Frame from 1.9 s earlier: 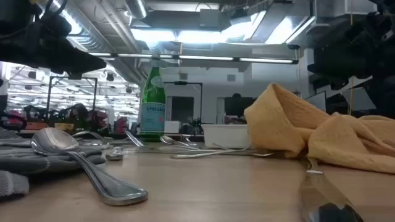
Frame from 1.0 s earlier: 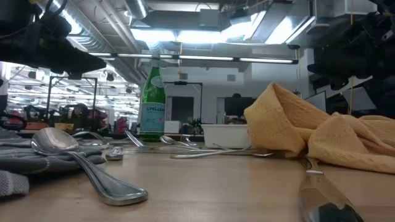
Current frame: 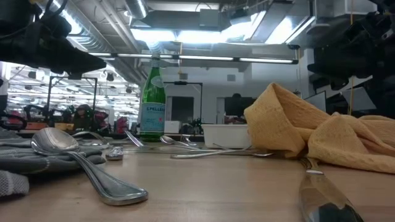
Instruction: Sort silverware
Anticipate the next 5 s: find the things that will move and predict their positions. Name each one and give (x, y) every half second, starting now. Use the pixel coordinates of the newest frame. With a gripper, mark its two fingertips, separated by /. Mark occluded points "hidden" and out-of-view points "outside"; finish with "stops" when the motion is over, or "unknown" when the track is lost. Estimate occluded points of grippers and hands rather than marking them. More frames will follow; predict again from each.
silver fork: (74, 138) (74, 138) (74, 138) (74, 138) (74, 138) (74, 138) (74, 138) (74, 138) (74, 138) (79, 133) (81, 133)
robot's left gripper: (106, 68)/(104, 66) (106, 68)/(105, 63) (108, 64)/(107, 57) (104, 75)/(105, 71) (81, 112)/(83, 111) (72, 126)/(73, 125) (69, 128)/(72, 125) (69, 133)/(72, 131) (70, 145)/(72, 145) (85, 137)/(85, 137) (85, 132)/(85, 132)

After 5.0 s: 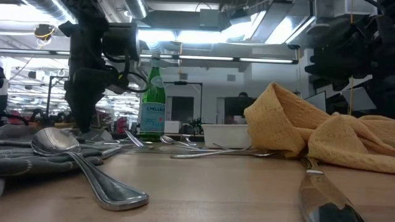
silver fork: (81, 133) (83, 138) (83, 138) (83, 137) (85, 133) (91, 114) (153, 70) (210, 48) (247, 42) (259, 34) (263, 30)
robot's left gripper: (85, 132)/(85, 132) (86, 132)/(86, 132) (85, 132)/(87, 132) (84, 140)/(87, 139) (85, 139)/(85, 139) (107, 117)/(107, 117) (192, 54)/(192, 54) (215, 40)/(215, 40) (249, 35)/(249, 35) (256, 24)/(256, 24) (265, 11)/(265, 11)
robot's right gripper: (313, 61)/(308, 71) (313, 61)/(308, 71) (313, 61)/(308, 71) (313, 61)/(308, 71) (313, 61)/(308, 71) (313, 61)/(308, 71) (313, 61)/(308, 71) (308, 46)/(306, 57) (312, 25)/(311, 39) (298, 16)/(298, 28) (272, 19)/(272, 31)

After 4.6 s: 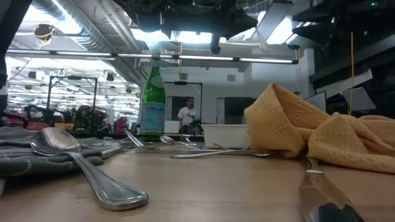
silver fork: (260, 32) (264, 29) (267, 27) (268, 33) (268, 54) (277, 80) hidden hidden hidden hidden hidden
robot's left gripper: (258, 21)/(258, 21) (266, 9)/(266, 9) (267, 6)/(267, 6) (266, 8)/(267, 7) (254, 42)/(258, 39) (245, 66)/(248, 64) (236, 75)/(240, 73) (191, 97)/(194, 96) (148, 110)/(152, 109) (112, 112)/(116, 113) (104, 135)/(110, 136)
robot's right gripper: (293, 17)/(293, 29) (269, 19)/(269, 31) (260, 23)/(261, 30) (261, 29)/(261, 30) (267, 68)/(267, 68) (287, 96)/(287, 96) (296, 128)/(296, 128) (299, 137)/(299, 137) (300, 136)/(300, 135) (301, 137)/(300, 133) (301, 137)/(300, 132)

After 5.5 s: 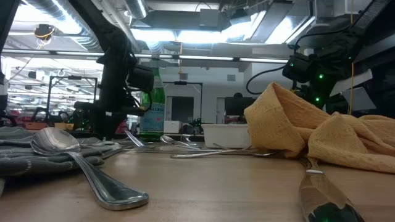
small silver spoon: (115, 142) (115, 142) (113, 142) (110, 138) (123, 128) (151, 112) (178, 90) (204, 68) (207, 65) (210, 59) (211, 57)
robot's left gripper: (102, 141)/(108, 142) (103, 142)/(108, 144) (103, 145)/(104, 145) (107, 139)/(107, 139) (124, 128)/(124, 128) (165, 111)/(166, 111) (203, 70)/(203, 70) (206, 66)/(206, 66) (208, 61)/(208, 60) (209, 55)/(209, 55) (209, 50)/(210, 50)
robot's right gripper: (299, 136)/(299, 131) (299, 136)/(298, 131) (298, 137)/(298, 132) (298, 136)/(299, 132) (297, 136)/(300, 133) (270, 118)/(275, 119) (244, 85)/(247, 92) (222, 58)/(225, 67) (218, 52)/(223, 61) stops

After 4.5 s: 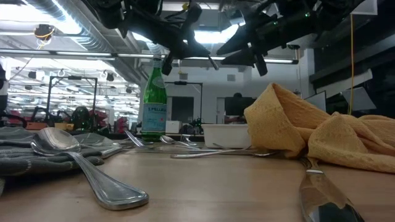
small silver spoon: (210, 59) (211, 57) (211, 55) (212, 55) (214, 56) (222, 64) (253, 96) (273, 119) hidden hidden hidden
robot's left gripper: (209, 55)/(209, 55) (209, 50)/(210, 50) (209, 50)/(209, 50) (209, 49)/(209, 49) (210, 49)/(210, 49) (208, 53)/(212, 48) (206, 60)/(210, 55) (204, 66)/(208, 61) (202, 70)/(207, 65) (193, 78)/(198, 73) (138, 106)/(144, 104)
robot's right gripper: (218, 51)/(222, 59) (218, 50)/(222, 59) (218, 51)/(222, 59) (212, 61)/(212, 62) (213, 64)/(213, 64) (227, 77)/(227, 77) (274, 106)/(274, 106) (294, 125)/(294, 125) (304, 139)/(303, 139) (300, 138)/(299, 137) (302, 139)/(301, 136)

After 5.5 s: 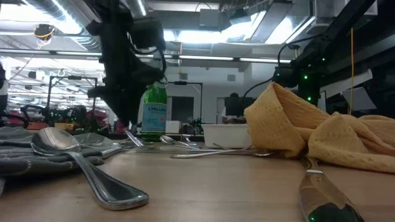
long silver fork: (168, 147) (165, 145) (166, 146) (171, 145) (175, 144) (179, 130) (191, 106) (214, 81) (226, 59) (231, 57) (231, 59)
robot's left gripper: (128, 127)/(134, 126) (126, 139)/(132, 139) (128, 136)/(135, 135) (129, 136)/(132, 136) (138, 134)/(139, 134) (152, 106)/(152, 106) (160, 85)/(160, 85) (182, 67)/(182, 67) (193, 52)/(193, 52) (195, 47)/(195, 47) (195, 48)/(195, 48)
robot's right gripper: (304, 139)/(303, 137) (304, 140)/(303, 137) (304, 139)/(303, 137) (304, 139)/(303, 137) (305, 132)/(304, 129) (289, 112)/(290, 113) (264, 87)/(265, 92) (239, 56)/(239, 62) (238, 52)/(237, 58) (237, 55)/(237, 60) (237, 59)/(237, 59)

